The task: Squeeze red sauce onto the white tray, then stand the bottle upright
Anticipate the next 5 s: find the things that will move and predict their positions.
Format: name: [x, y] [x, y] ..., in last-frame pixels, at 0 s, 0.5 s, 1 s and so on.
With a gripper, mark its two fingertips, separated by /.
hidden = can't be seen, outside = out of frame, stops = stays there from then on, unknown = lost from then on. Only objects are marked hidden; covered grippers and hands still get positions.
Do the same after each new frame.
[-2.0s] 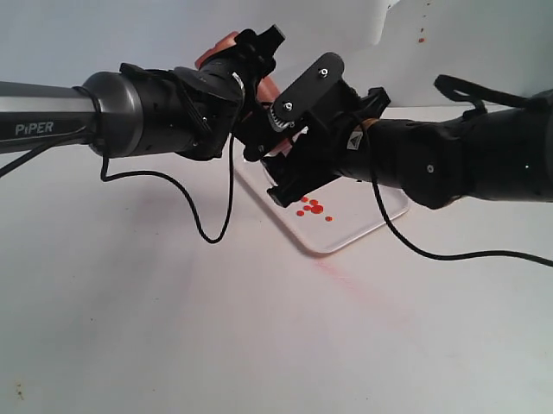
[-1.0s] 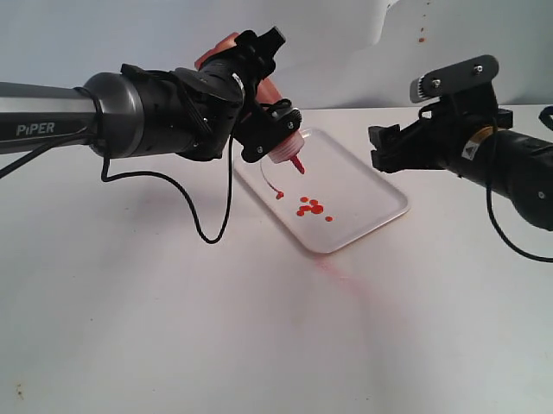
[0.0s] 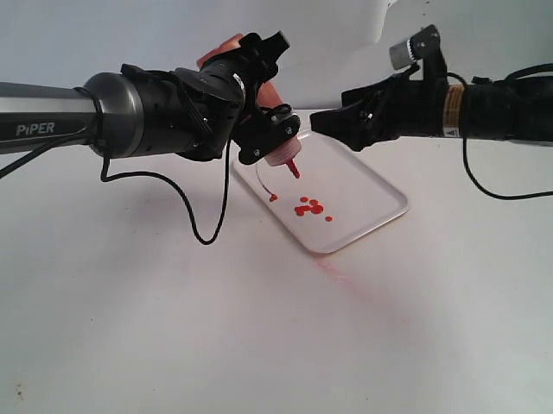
red sauce squeeze bottle: [251, 104] [255, 107] [259, 108] [266, 112] [267, 112] [261, 106] [263, 111] [268, 116] [246, 136] [237, 128] [242, 132]
robot's left gripper: [259, 52]/[221, 82] [264, 54]/[226, 84] [270, 57]/[231, 86] [281, 62]/[242, 91] [281, 60]/[242, 88] [277, 56]/[238, 86] [268, 61]/[231, 93] [252, 69]/[231, 112] [235, 77]/[222, 124] [211, 105]/[211, 153] [204, 107]/[212, 158]
robot's right gripper: [315, 123]/[344, 99] [276, 146]/[306, 110] [269, 149]/[299, 117] [269, 158]/[298, 128] [270, 150]/[297, 124] [264, 157]/[303, 122] [317, 120]/[366, 88] [391, 81]/[430, 74] [410, 63]/[410, 63] [449, 33]/[449, 33] [419, 87]/[419, 87]

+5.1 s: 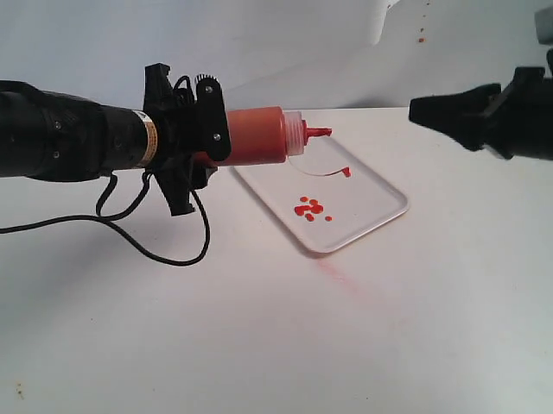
red sauce squeeze bottle: [243, 136] [246, 148] [215, 138] [215, 179] [235, 198] [245, 196] [247, 213] [255, 243] [257, 248] [264, 256] [283, 265]
robot's left gripper: [205, 113]/[214, 164] [216, 137]/[232, 185] [201, 146]/[223, 189] [211, 198]/[224, 248] [243, 208]/[256, 263] [243, 206]/[256, 260] [257, 229]/[270, 280] [271, 254]/[282, 302] [271, 254]/[281, 312] [272, 250]/[282, 321] [269, 255]/[275, 327]
robot's right gripper: [410, 110]/[410, 110] [404, 194]/[404, 194] [388, 201]/[389, 200] [305, 258]/[336, 192] [288, 233]/[331, 181] [225, 246]/[267, 195] [209, 241]/[242, 193] [228, 262]/[259, 218] [230, 266]/[260, 220] [240, 273]/[270, 228] [258, 279]/[287, 236]

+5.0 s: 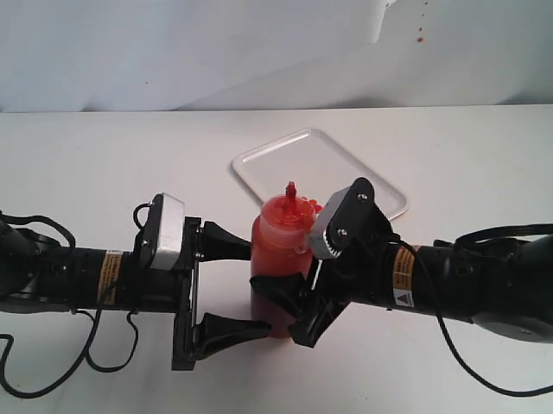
red sauce squeeze bottle: [283, 265] [305, 296] [305, 302] stops
robot's left gripper: [269, 255]/[275, 327] [254, 245]/[261, 315] [251, 233]/[263, 299] [251, 232]/[263, 298] [250, 227]/[264, 292] [249, 227]/[263, 290] [255, 248]/[255, 248] [194, 141]/[194, 141] [84, 105]/[84, 105] outside outside
robot's right gripper: [258, 279]/[287, 236] [280, 313]/[308, 266] [278, 320]/[305, 271] [265, 310]/[305, 248] [263, 331]/[305, 266] [296, 330]/[340, 264] [354, 312]/[391, 266] [421, 212]/[421, 212] [528, 26]/[528, 26] [543, 27]/[543, 27] [543, 27]/[543, 27]

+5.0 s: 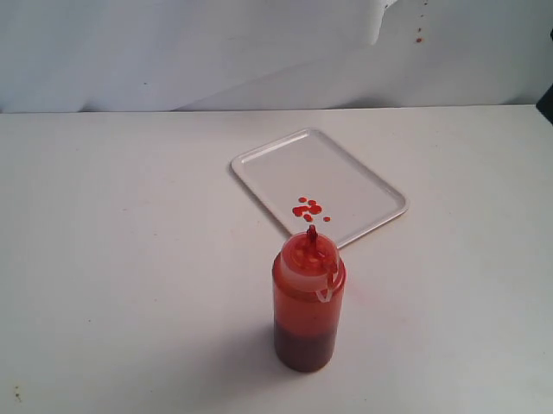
robot's right gripper: [543, 27]/[543, 27] [543, 27]/[543, 27] [544, 27]/[544, 27] [544, 27]/[544, 27] [544, 27]/[544, 27] [544, 27]/[544, 27] [544, 27]/[544, 27] [544, 27]/[544, 27] [544, 27]/[544, 27] outside outside

